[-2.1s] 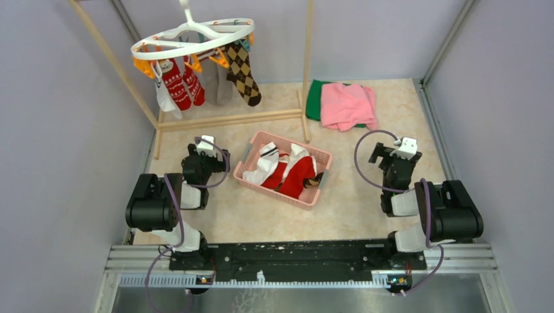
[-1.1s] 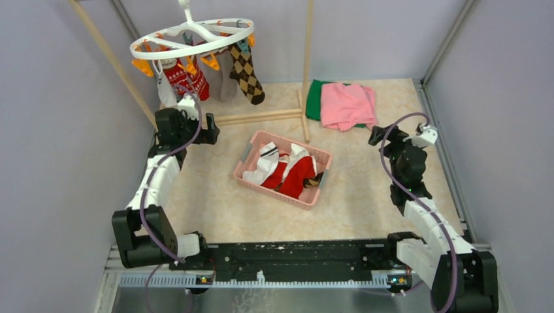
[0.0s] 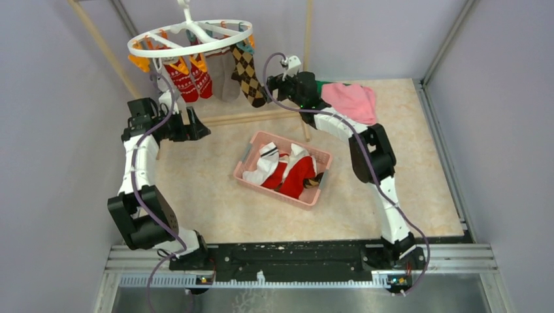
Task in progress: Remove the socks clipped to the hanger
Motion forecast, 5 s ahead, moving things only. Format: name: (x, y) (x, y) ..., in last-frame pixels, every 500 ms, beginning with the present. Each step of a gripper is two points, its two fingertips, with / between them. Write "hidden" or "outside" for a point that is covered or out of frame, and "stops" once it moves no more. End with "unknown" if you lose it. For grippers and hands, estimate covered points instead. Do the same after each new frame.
brown argyle sock: (248, 78) (246, 75) (248, 85) (236, 108) (221, 122) (216, 118) stops
grey striped-cuff sock: (230, 74) (232, 73) (234, 74) (251, 78) (244, 81) stops
grey striped-cuff sock: (218, 73) (222, 73) (222, 73) (235, 74) (234, 79) (238, 80) (241, 80) stops
white round clip hanger: (190, 41) (192, 40) (183, 39) (184, 40) (179, 38) stops
robot's left gripper: (192, 132)/(210, 131) (195, 135)/(212, 134) (196, 132)/(212, 132) (201, 130)/(216, 133) (207, 138)/(219, 148) (215, 146)/(216, 146) (213, 139)/(213, 139) stops
robot's right gripper: (259, 89)/(276, 81) (245, 91)/(255, 84) (252, 102)/(252, 102) (231, 119)/(231, 119) (212, 136)/(212, 136) (207, 133)/(208, 132) (234, 98)/(247, 93) (236, 60)/(249, 54) (231, 72)/(243, 66) (225, 66)/(237, 60) (224, 62)/(235, 56)

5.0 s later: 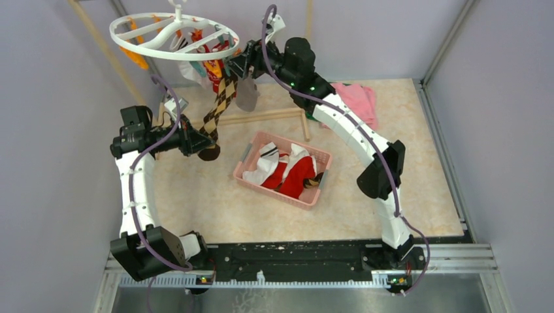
brown argyle sock: (216, 115) (216, 115) (216, 115) (216, 115) (214, 131) (235, 149) (262, 163) (276, 168) stops
grey striped-cuff sock: (247, 85) (242, 86) (245, 87) (245, 85) (245, 85) (242, 81) (241, 76) (245, 73) (238, 67) (232, 64) (226, 63)
grey striped-cuff sock: (242, 82) (239, 83) (241, 84) (241, 82) (241, 82) (238, 78) (235, 74) (236, 71) (227, 66) (220, 64) (214, 64)
white round clip hanger: (175, 38) (174, 38) (174, 38) (175, 39) (174, 39) (176, 39) (178, 40) (181, 40) (184, 39) (190, 39) (194, 38)
robot's left gripper: (214, 141)/(214, 141) (215, 142)/(215, 142) (215, 141)/(215, 141) (215, 141)/(215, 141) (215, 141)/(215, 141) (232, 147)/(232, 147) (262, 163)/(262, 163) (265, 156)/(273, 175) (234, 160)/(242, 180) (219, 159)/(229, 176) (211, 153)/(224, 168)
robot's right gripper: (224, 62)/(235, 56) (222, 73)/(234, 66) (220, 63)/(230, 58) (218, 65)/(229, 60) (222, 60)/(224, 59) (218, 72)/(222, 69) (244, 106)/(262, 100) (253, 77)/(271, 69) (240, 81)/(256, 70) (247, 71)/(248, 70) (242, 87)/(251, 78)

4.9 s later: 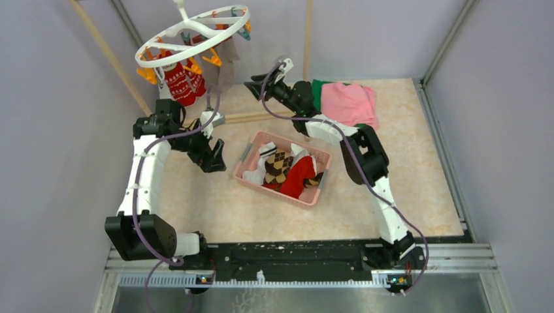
grey striped-cuff sock: (227, 62) (222, 67) (221, 69) (226, 64) (231, 68) (234, 67) (238, 71) (246, 72) (267, 82) (254, 99) (262, 88)
grey striped-cuff sock: (215, 63) (211, 68) (209, 70) (214, 66) (217, 69) (221, 67) (224, 71) (232, 71) (256, 81) (245, 98) (255, 86)
white round clip hanger: (193, 38) (197, 37) (196, 37) (195, 37) (191, 39) (190, 40) (186, 40) (190, 43) (214, 62) (202, 64) (206, 63)
wooden clothes rack: (212, 56) (212, 56) (212, 56) (212, 56) (212, 56) (212, 56) (212, 56) (216, 60) (225, 79) stops
green cloth: (334, 104) (334, 104) (334, 104) (334, 104) (334, 104) (334, 104) (334, 104) (336, 103) (345, 102) stops
robot's left gripper: (212, 154)/(225, 168) (167, 147)/(186, 153) (170, 129)/(188, 131) (176, 108)/(192, 108) (184, 103)/(184, 103) (194, 117)/(201, 118) (181, 143)/(201, 144) (176, 149)/(197, 149) (179, 149)/(199, 148) (189, 141)/(206, 143) (194, 143)/(209, 144)
robot's right gripper: (244, 84)/(250, 79) (240, 101)/(256, 85) (245, 127)/(260, 112) (248, 130)/(261, 117) (251, 128)/(260, 119) (261, 117)/(274, 109) (289, 75)/(308, 73) (303, 70)/(307, 70) (315, 70)/(319, 70) (306, 82)/(326, 81) (273, 94)/(288, 82)

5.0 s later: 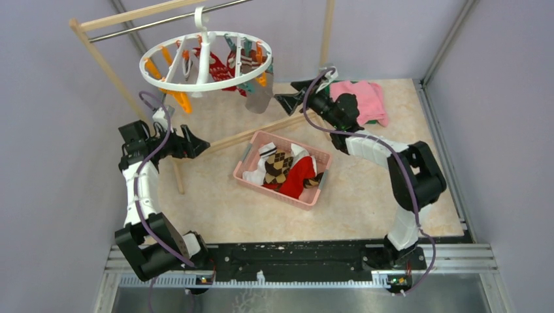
grey striped-cuff sock: (260, 87) (275, 94) (261, 110) (237, 133) (234, 132) (241, 130) (242, 129) (242, 130) (243, 136) (243, 141) (244, 145)
grey striped-cuff sock: (253, 85) (261, 93) (249, 94) (235, 104) (228, 110) (234, 105) (239, 105) (239, 105) (242, 106) (246, 106) (249, 107)
white round clip hanger: (206, 62) (206, 64) (196, 62) (181, 63) stops
robot's left gripper: (193, 142)/(209, 143) (200, 151)/(214, 151) (205, 153)/(216, 154) (210, 147)/(218, 154) (225, 149)/(228, 157) (234, 147)/(237, 154) (229, 137)/(239, 149) (232, 134)/(240, 146) (241, 151)/(241, 151) (241, 155)/(241, 155) (240, 158)/(240, 158)
robot's right gripper: (276, 94)/(291, 83) (266, 85)/(278, 75) (255, 100)/(255, 100) (220, 124)/(220, 124) (223, 122)/(224, 121) (228, 122)/(230, 121) (230, 122)/(231, 121) (230, 126)/(231, 125) (242, 118)/(248, 115) (246, 97)/(252, 89) (250, 101)/(247, 89)

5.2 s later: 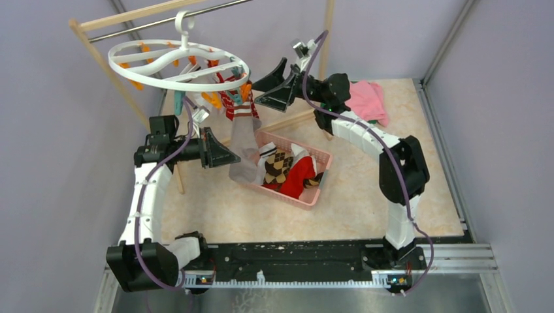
grey striped-cuff sock: (245, 145) (245, 145) (244, 145) (243, 145) (244, 156) (247, 165) (253, 170) (258, 175) (262, 173) (263, 170) (263, 169)
grey striped-cuff sock: (250, 107) (251, 107) (251, 107) (251, 107) (251, 110) (248, 111) (251, 102) (252, 94) (241, 86) (244, 94) (253, 115)
white round clip hanger: (179, 66) (179, 66) (178, 66) (177, 67) (176, 66) (175, 64) (182, 66) (189, 67) (193, 67) (193, 68) (188, 68)
robot's left gripper: (240, 158)/(240, 158) (240, 158)/(240, 158) (240, 155)/(240, 155) (239, 155)/(239, 155) (239, 156)/(239, 156) (240, 157)/(240, 157) (243, 164)/(243, 164) (261, 168)/(261, 168) (267, 158)/(267, 158) (254, 157)/(266, 166) (247, 163)/(259, 175)
robot's right gripper: (254, 100)/(250, 87) (248, 99)/(243, 89) (244, 96)/(237, 85) (239, 94)/(232, 84) (236, 88)/(236, 87) (236, 94)/(236, 92) (246, 109)/(252, 101) (255, 84)/(269, 72) (242, 100)/(247, 87) (246, 96)/(246, 96) (256, 103)/(256, 102)

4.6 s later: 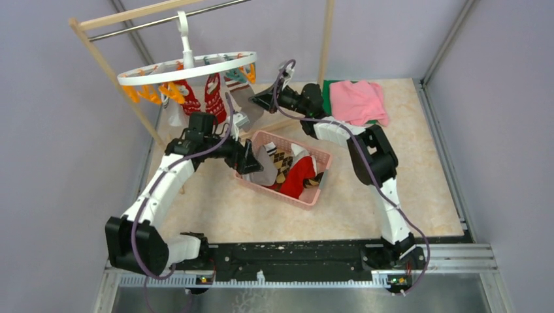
grey striped-cuff sock: (245, 100) (255, 120) (245, 133) (242, 138) stops
white round clip hanger: (188, 68) (189, 67) (178, 66) (174, 65) (176, 65) (177, 65) (179, 65) (178, 65) (177, 65) stops
robot's left gripper: (251, 157)/(263, 168) (246, 163)/(258, 176) (240, 161)/(255, 174) (237, 157)/(250, 169) (244, 159)/(244, 159) (243, 160)/(243, 160) (242, 157)/(242, 157) (242, 161)/(242, 161) (242, 158)/(242, 158) stops
robot's right gripper: (249, 99)/(249, 99) (253, 110)/(253, 110) (239, 137)/(239, 137) (234, 140)/(234, 140) (233, 144)/(233, 143) (251, 134)/(263, 124) (272, 101)/(296, 96) (255, 98)/(279, 92) (241, 93)/(265, 89) (236, 82)/(260, 79) (231, 80)/(250, 79)

